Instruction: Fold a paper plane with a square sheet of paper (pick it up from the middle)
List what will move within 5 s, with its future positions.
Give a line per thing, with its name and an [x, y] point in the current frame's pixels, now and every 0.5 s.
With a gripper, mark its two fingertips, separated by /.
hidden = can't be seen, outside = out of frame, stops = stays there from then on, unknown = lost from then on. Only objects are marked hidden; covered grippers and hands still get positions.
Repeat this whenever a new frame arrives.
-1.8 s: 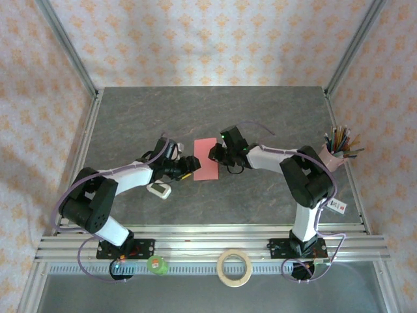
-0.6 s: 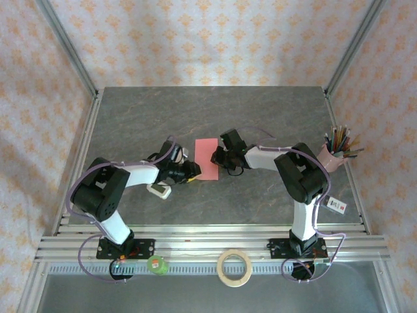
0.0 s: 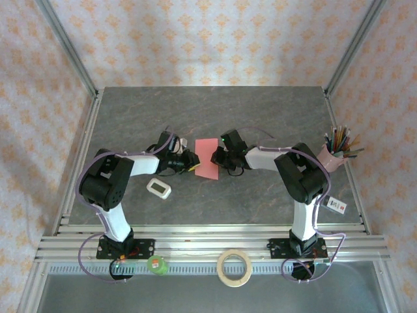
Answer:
pink paper sheet: [207, 158] [207, 158] [207, 158] [206, 158] [206, 157] [206, 157] [206, 157] [206, 157] [204, 158] [198, 164] [198, 164]
robot's left gripper: [198, 164]/[200, 163] [197, 163]/[197, 163] [197, 161]/[197, 161] [197, 160]/[197, 160] [197, 161]/[197, 161] [197, 162]/[197, 162] [197, 161]/[197, 161] [198, 161]/[198, 161] [191, 160]/[194, 157] [198, 151]/[200, 150] [199, 158]/[200, 157]
robot's right gripper: [213, 160]/[216, 162] [213, 154]/[221, 158] [211, 156]/[225, 151] [200, 171]/[213, 157] [202, 178]/[212, 163] [203, 174]/[211, 163] [202, 174]/[210, 163] [202, 173]/[207, 167] [202, 174]/[202, 173] [198, 182]/[199, 181] [200, 180]/[200, 180]

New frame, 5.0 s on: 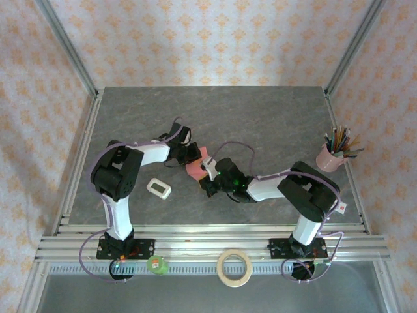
robot's left gripper: [199, 158]/[200, 157] [199, 157]/[200, 157] [200, 157]/[201, 157] [199, 156]/[201, 155] [199, 157]/[200, 156] [199, 156]/[200, 156] [193, 139]/[196, 138] [197, 163]/[198, 162] [198, 164]/[198, 163] [197, 168]/[197, 167] [196, 169]/[197, 168]
robot's right gripper: [199, 181]/[200, 180] [207, 172]/[207, 172] stops

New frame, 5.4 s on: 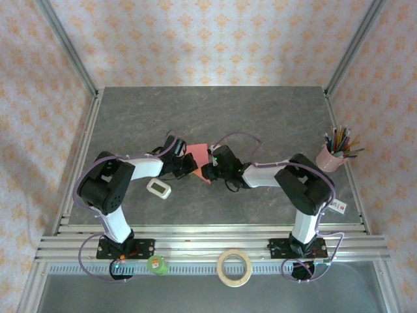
robot's right gripper: [204, 170]/[210, 168] [205, 170]/[208, 169] [200, 174]/[201, 173] [200, 176]/[201, 176] [200, 177]/[202, 177] [203, 180]/[205, 180] [209, 185]/[211, 184] [207, 176]/[209, 176] [202, 173]/[203, 173] stops

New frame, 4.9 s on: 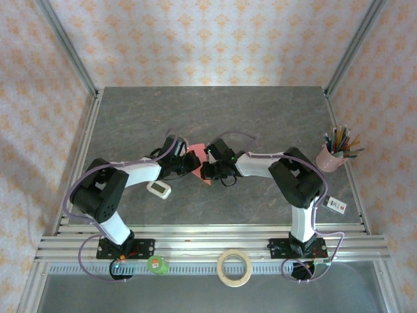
robot's left gripper: [199, 164]/[199, 164] [196, 170]/[196, 170] [188, 166]/[188, 166] [184, 164]/[184, 164] [175, 155]/[178, 153] [174, 168]/[179, 163] [178, 172]/[183, 166] [182, 174]/[188, 168] [185, 172]/[189, 169] [186, 169]/[189, 166] [183, 168]/[186, 165]
robot's right gripper: [203, 176]/[203, 176] [203, 176]/[203, 176] [203, 175]/[204, 175] [203, 174]/[203, 174] [203, 174]/[206, 175] [199, 164]/[203, 165] [201, 167]/[206, 168] stops

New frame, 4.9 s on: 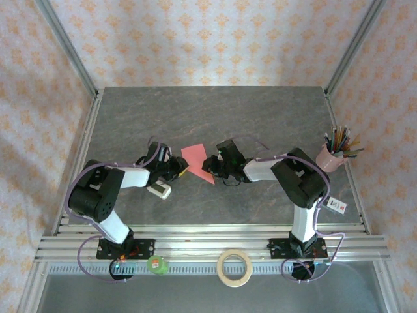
robot's left gripper: [185, 169]/[188, 166] [183, 167]/[186, 164] [188, 168]/[190, 165] [185, 169]/[189, 165] [185, 168]/[187, 167] [184, 167]/[187, 165] [186, 164]/[188, 163] [192, 165]/[195, 162] [192, 163]/[196, 161] [192, 163]/[194, 162] [192, 160]/[192, 159]
robot's right gripper: [203, 167]/[207, 169] [203, 167]/[207, 169] [203, 167]/[207, 169] [204, 167]/[207, 169] [203, 167]/[207, 169] [203, 168]/[207, 169] [203, 168]/[207, 169] [203, 168]/[207, 169] [204, 168]/[207, 169] [203, 168]/[207, 169] [207, 161]/[214, 161]

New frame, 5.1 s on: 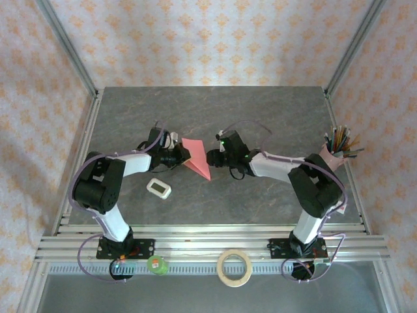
robot's left gripper: [191, 157]/[191, 157] [193, 157]/[194, 156] [195, 156]/[195, 156] [194, 157]/[195, 156] [191, 157]/[195, 153] [175, 150]/[181, 144] [181, 164]/[186, 158] [187, 165]/[193, 160] stops
robot's right gripper: [208, 158]/[215, 157] [201, 171]/[209, 167] [203, 172]/[209, 169] [205, 171]/[209, 168] [205, 171]/[207, 170] [201, 172]/[203, 171] stops

